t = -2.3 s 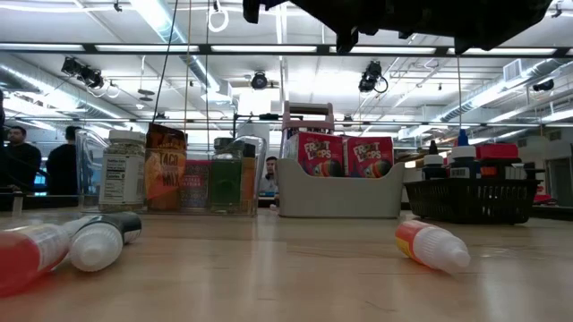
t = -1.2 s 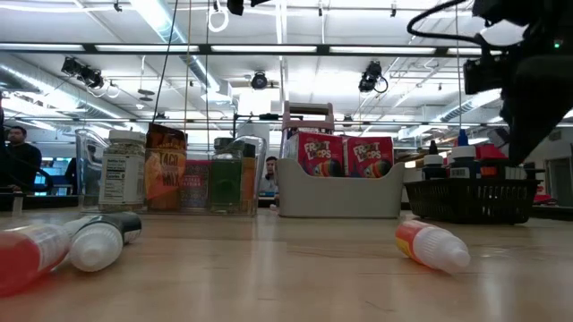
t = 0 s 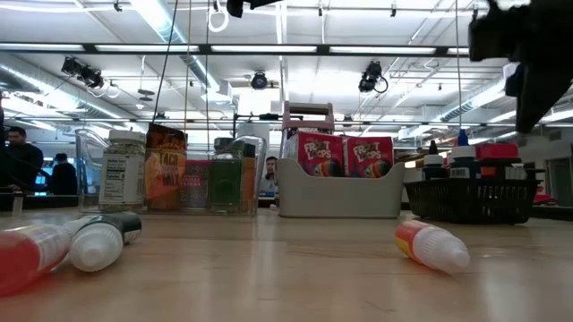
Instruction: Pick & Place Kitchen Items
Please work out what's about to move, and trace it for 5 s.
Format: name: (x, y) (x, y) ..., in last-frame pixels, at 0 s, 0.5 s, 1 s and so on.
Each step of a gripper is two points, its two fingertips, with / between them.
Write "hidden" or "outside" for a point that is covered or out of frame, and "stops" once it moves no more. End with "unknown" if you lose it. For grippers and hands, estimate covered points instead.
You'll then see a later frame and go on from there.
robot's left gripper: outside outside outside (317, 14)/(329, 7) (321, 23)/(331, 16) (320, 29)/(331, 21) (320, 31)/(331, 23) (320, 33)/(331, 24) (320, 37)/(330, 28) (320, 39)/(330, 31) (295, 26)/(307, 25)
robot's right gripper: (524, 124)/(519, 133) outside/(569, 119) outside outside outside outside outside outside outside outside outside

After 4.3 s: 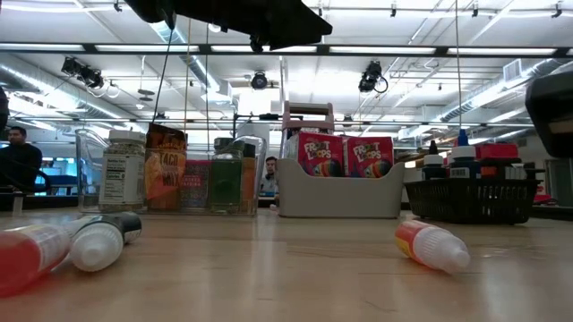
pink dropper bottle: hidden hidden (459, 101) (492, 98) hidden hidden hidden hidden hidden hidden hidden
robot's left gripper: (320, 39)/(330, 31) (318, 37)/(328, 30) (262, 12)/(275, 15) (240, 39)/(250, 39) (236, 53)/(242, 47) (236, 42)/(241, 34) (237, 43)/(243, 35) (238, 47)/(244, 39) (256, 44)/(262, 37) (267, 22)/(265, 9) (267, 23)/(266, 11)
robot's right gripper: outside outside (488, 165)/(463, 163) (478, 103)/(476, 105) (484, 128)/(489, 129) (479, 172)/(486, 172) (496, 182)/(510, 178) (488, 133)/(501, 140) (414, 66)/(416, 91) (355, 5)/(334, 36) (378, 91)/(337, 123)

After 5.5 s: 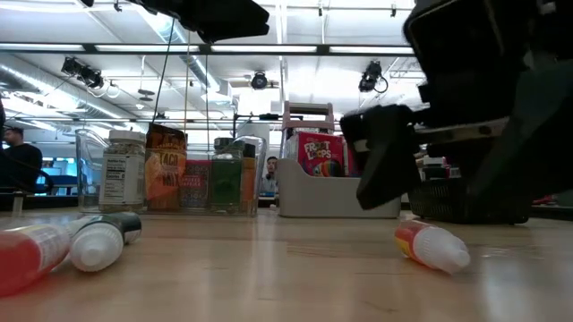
dropper bottle with red and yellow label: (432, 246) (433, 246) (408, 245) (423, 167) (438, 89) (461, 89) (489, 142) hidden hidden hidden hidden
robot's left gripper: (268, 30)/(268, 17) (268, 30)/(268, 18) (268, 30)/(268, 18) (268, 30)/(268, 18) (268, 30)/(268, 17) (268, 30)/(268, 18) (268, 30)/(268, 17) (268, 30)/(268, 17) (272, 27)/(274, 16) (251, 7)/outside (153, 90)/(72, 70)
robot's right gripper: (464, 197)/(361, 196) (447, 273)/(342, 249) (400, 267)/(353, 260) (385, 243)/(361, 244) (386, 91)/(381, 94) (433, 74)/(435, 74) (465, 143)/(469, 143) (462, 154)/(470, 153) (475, 139)/(483, 136) (436, 81)/(442, 84) (384, 4)/(388, 15)

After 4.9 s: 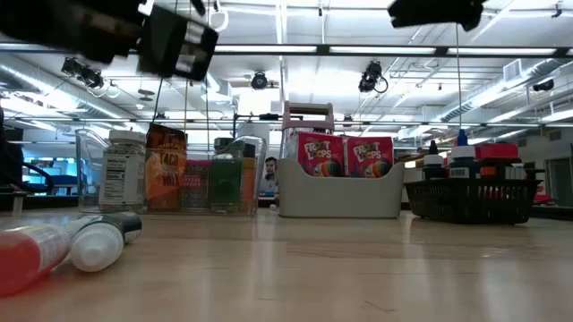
purple dropper bottle: (102, 228) (102, 228) (82, 229) (79, 229) (79, 229) (115, 229) (252, 175) (354, 101) (371, 76) stops
dark green dropper bottle: (97, 243) (97, 243) (99, 243) (99, 243) (101, 243) (112, 243) (105, 244) (99, 244) stops
robot's left gripper: (166, 54)/(91, 30) (130, 172)/(30, 170) (141, 231)/(48, 238) (144, 239)/(56, 229) (156, 240)/(73, 234) (139, 250)/(102, 252) (280, 195)/(265, 203) (370, 93)/(369, 96) (378, 75)/(379, 77) stops
robot's right gripper: (389, 15)/(393, 25) (383, 23)/(387, 32) (377, 27)/(381, 38) (377, 27)/(381, 38) (377, 27)/(381, 38) (377, 27)/(381, 38) (377, 27)/(381, 38) (398, 48)/(396, 55) (395, 72)/(392, 72) (401, 74)/(394, 74) (378, 72)/(375, 72)

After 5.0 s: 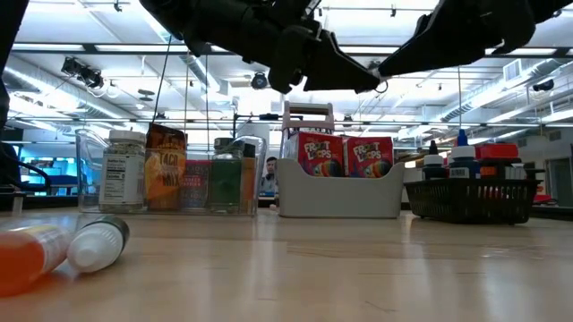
purple dropper bottle: (370, 76) (370, 75) (374, 79) (397, 101) (438, 110) (452, 124) hidden hidden hidden hidden hidden
dark green dropper bottle: (98, 243) (98, 243) (98, 243) (98, 243) (98, 243) (98, 243) (98, 243) (98, 243) (98, 243) (105, 243) (171, 236)
orange dropper bottle with white label: (29, 256) (29, 256) (29, 256) (29, 256) (29, 256) (29, 256) (29, 256) (29, 256) (29, 256) (42, 252) (126, 240)
robot's left gripper: (377, 76)/(378, 78) (376, 75)/(378, 77) (374, 74)/(377, 77) (372, 73)/(378, 78) (372, 75)/(377, 80) (372, 75)/(378, 79) (371, 77)/(378, 79) (379, 78)/(375, 72) (293, 102)/(229, 77) (143, 206)/outside (194, 246)/(107, 264)
robot's right gripper: (378, 72)/(375, 72) (373, 70)/(373, 69) (374, 70)/(374, 70) (391, 94)/(391, 92) (434, 102)/(435, 101) (457, 122)/(458, 122) (453, 120)/(455, 119) (436, 104)/(438, 106) (402, 41)/(401, 48) stops

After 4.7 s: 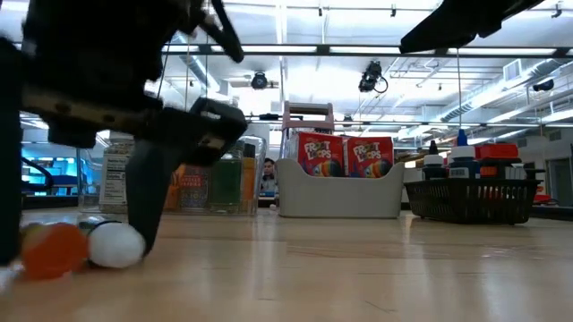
dark green dropper bottle: (109, 242) (212, 231) (286, 222) (297, 219) (296, 219) (303, 219) (311, 219) (313, 219) stops
orange dropper bottle with white label: (51, 249) (176, 234) (246, 223) (261, 220) (267, 214) (293, 191) (319, 167) (345, 129) (371, 91) (367, 93) (366, 91)
robot's left gripper: (140, 238)/outside (235, 234)/(174, 250) (285, 220)/(264, 230) (287, 219)/(275, 228) (265, 231)/(255, 238) (261, 234)/(256, 238) (327, 176)/(326, 175) (379, 99)/(381, 100) (379, 92)/(383, 93) (370, 94)/(375, 95) (369, 94)/(373, 96)
robot's right gripper: (401, 43)/(400, 48) (401, 43)/(399, 49) (401, 43)/(399, 49) (402, 43)/(399, 48) (402, 42)/(400, 49) (402, 43)/(400, 49) (401, 42)/(400, 49) (403, 46)/(400, 55) (398, 80)/(384, 78) (380, 80)/(372, 76) (379, 86)/(373, 81)

